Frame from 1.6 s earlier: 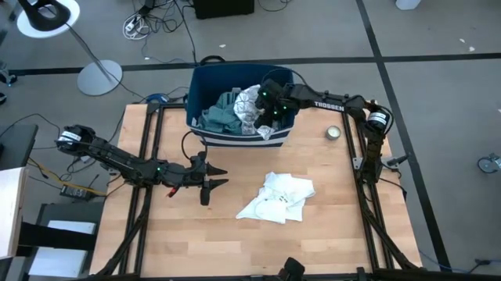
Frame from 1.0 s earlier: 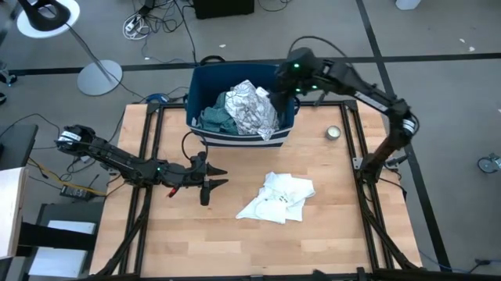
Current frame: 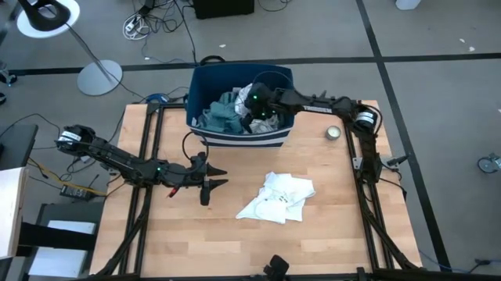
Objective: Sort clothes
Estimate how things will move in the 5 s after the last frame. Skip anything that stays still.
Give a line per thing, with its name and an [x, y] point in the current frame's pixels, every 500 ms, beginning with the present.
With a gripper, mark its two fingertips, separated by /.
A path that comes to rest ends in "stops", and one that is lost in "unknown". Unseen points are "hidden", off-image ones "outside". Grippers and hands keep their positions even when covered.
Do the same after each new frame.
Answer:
large white garment: [279, 198] [279, 198] [279, 198] [279, 198] [279, 198] [278, 198] [279, 195] [282, 190] [285, 184] [257, 154] [228, 124]
small white cloth: hidden hidden hidden hidden hidden hidden hidden hidden [271, 182] [264, 180] [258, 179]
robot's right gripper: [246, 120]/[253, 113] [249, 112]/[255, 105] [282, 120]/[287, 111] [303, 171]/[307, 160] [310, 190]/[315, 181] [312, 195]/[317, 187] [310, 192]/[310, 191] [305, 185]/[305, 185] [290, 167]/[290, 167] [282, 139]/[282, 139] [244, 98]/[244, 98]

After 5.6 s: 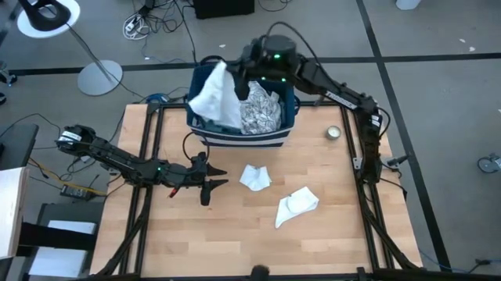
large white garment: [217, 98] [226, 101] stops
small white cloth: [255, 178] [255, 178] [255, 178] [255, 178] [257, 175] [261, 159] [254, 135] [246, 112] [244, 107] stops
robot's left gripper: [227, 173]/[228, 180] [227, 173]/[228, 180] [234, 178]/[236, 185] [253, 175]/[255, 183] [257, 179]/[257, 180] [261, 149]/[261, 149] [249, 76]/[249, 76] [241, 81]/[244, 85] [237, 126]/[239, 133] [248, 168]/[249, 174] [243, 176]/[244, 182]
robot's right gripper: [222, 62]/[222, 61] [253, 87]/[255, 83] [297, 109]/[299, 101] [319, 145]/[322, 138] [308, 173]/[309, 168] [309, 183]/[310, 178] [309, 182]/[309, 177] [309, 182]/[309, 177] [307, 182]/[308, 178] [300, 188]/[298, 182] [301, 201]/[300, 195]

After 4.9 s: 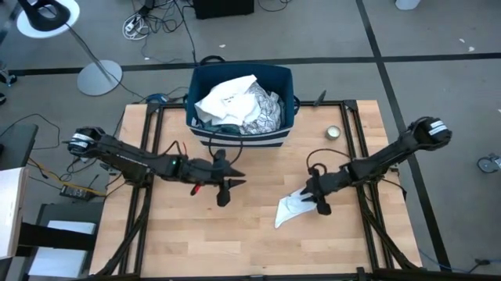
pointed white cloth: [295, 206] [283, 204] [257, 145] [261, 86] [272, 94] stops
robot's left gripper: [245, 175]/[246, 180] [230, 171]/[231, 176] [224, 172]/[225, 177] [224, 171]/[225, 177] [224, 171]/[225, 177] [225, 170]/[225, 175] stops
robot's right gripper: [302, 200]/[300, 194] [289, 195]/[289, 195] [269, 140]/[269, 139] [263, 81]/[264, 79] [270, 91]/[276, 83] [309, 130]/[312, 120] [315, 151]/[318, 141] [310, 167]/[312, 159] [308, 173]/[307, 165] [307, 153]/[310, 145] [307, 152]/[311, 144]

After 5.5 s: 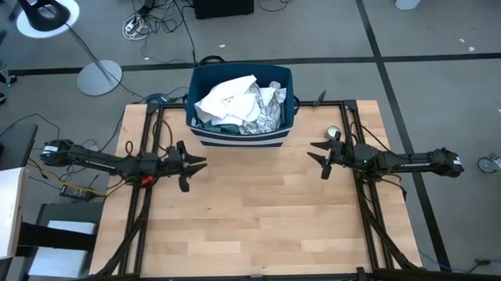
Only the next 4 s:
robot's left gripper: [207, 160]/[208, 164] [196, 158]/[196, 163] [196, 163]/[196, 168] stops
robot's right gripper: [307, 152]/[311, 144] [307, 152]/[311, 144] [307, 152]/[311, 143] [307, 151]/[311, 143] [308, 151]/[311, 143] [311, 142]/[316, 135] stops

